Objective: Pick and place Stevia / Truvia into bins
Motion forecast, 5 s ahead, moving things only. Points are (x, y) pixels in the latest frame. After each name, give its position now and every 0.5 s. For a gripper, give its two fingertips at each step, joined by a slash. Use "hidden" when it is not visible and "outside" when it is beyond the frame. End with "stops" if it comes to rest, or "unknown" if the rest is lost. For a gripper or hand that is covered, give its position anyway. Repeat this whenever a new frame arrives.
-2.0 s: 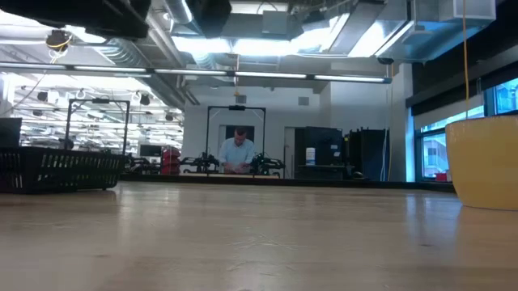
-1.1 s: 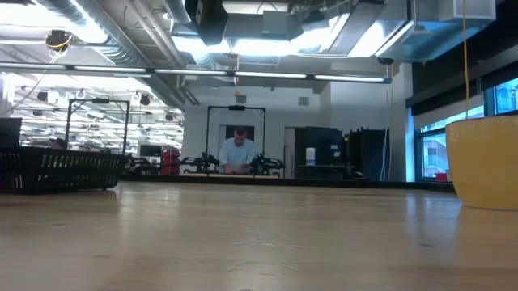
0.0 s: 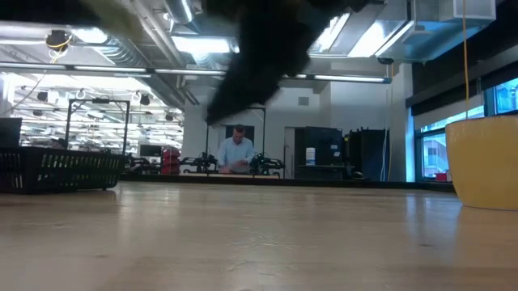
pale sweetener packet: (116, 15) (138, 86) (102, 126) (74, 148) hidden hidden hidden hidden hidden hidden hidden
robot's left gripper: (102, 18)/(101, 18) (127, 86)/(127, 87) (93, 132)/(93, 133) (67, 147)/(66, 149) (80, 132)/(77, 138) (155, 98)/(153, 95) (175, 74)/(172, 70) (174, 79)/(171, 75) (172, 102)/(169, 100) (172, 106)/(169, 104) (193, 46)/(182, 37)
robot's right gripper: (205, 100)/(203, 109) (260, 138)/(257, 146) (260, 138)/(256, 146) (260, 138)/(256, 146) (306, 101)/(300, 115) outside outside outside outside outside outside

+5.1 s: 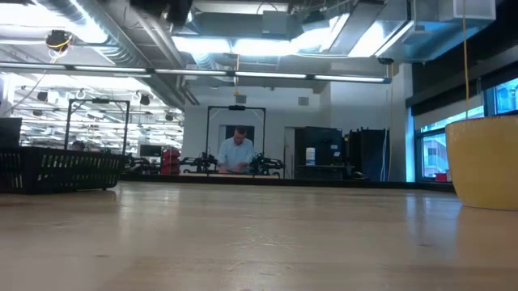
pale sweetener packet: hidden hidden hidden hidden hidden hidden hidden (181, 87) (116, 128) hidden hidden
robot's left gripper: (196, 1)/outside outside outside outside outside outside outside (177, 71)/(177, 71) (118, 116)/(118, 116) (91, 124)/(91, 124) (76, 140)/(76, 140)
robot's right gripper: outside outside outside outside outside outside outside (352, 47)/(348, 68) (346, 46)/(342, 66) stops

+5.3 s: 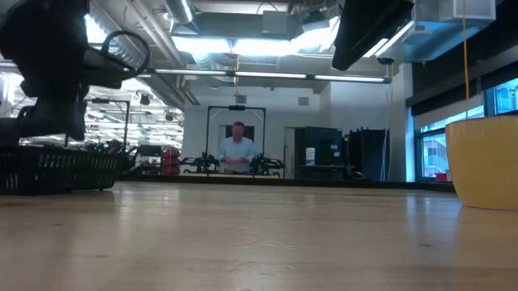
robot's left gripper: (81, 132)/(80, 138) (119, 134)/(118, 138) (203, 77)/(201, 76) (205, 75)/(203, 74) (206, 75)/(204, 74) (205, 75)/(204, 74) (205, 75)/(204, 74) (227, 45)/(220, 39) outside outside outside
robot's right gripper: (345, 47)/(341, 66) (480, 72)/(468, 82) outside outside outside outside outside outside outside outside outside

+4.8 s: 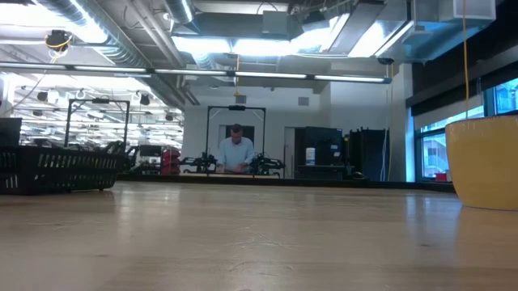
pale sweetener packet: hidden hidden hidden (192, 84) (100, 117) (69, 130) (61, 136) hidden hidden hidden hidden
robot's left gripper: outside outside outside (188, 96)/(188, 97) (100, 117)/(100, 117) (66, 128)/(65, 129) (56, 131)/(54, 134) (52, 117)/(45, 122) (109, 63)/(108, 63) (136, 46)/(136, 42) outside
robot's right gripper: outside outside outside (403, 39)/(392, 67) (402, 39)/(390, 66) (386, 43)/(378, 67) (386, 43)/(378, 67) outside/(361, 24) outside/(348, 13) outside/(364, 8) (386, 13)/(377, 30)

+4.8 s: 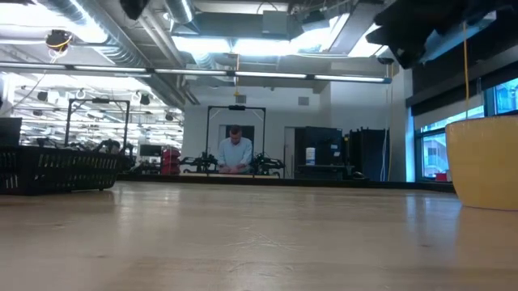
robot's left gripper: outside (161, 3)/outside (140, 23)/(137, 16) (141, 49)/(139, 43) (144, 71)/(143, 66) (145, 82)/(144, 78) stops
robot's right gripper: (376, 18)/(367, 35) (406, 22)/(394, 38) (424, 29)/(410, 44) (419, 50)/(409, 62) (412, 63)/(405, 73) (400, 75)/(397, 81) (397, 80)/(396, 84) stops

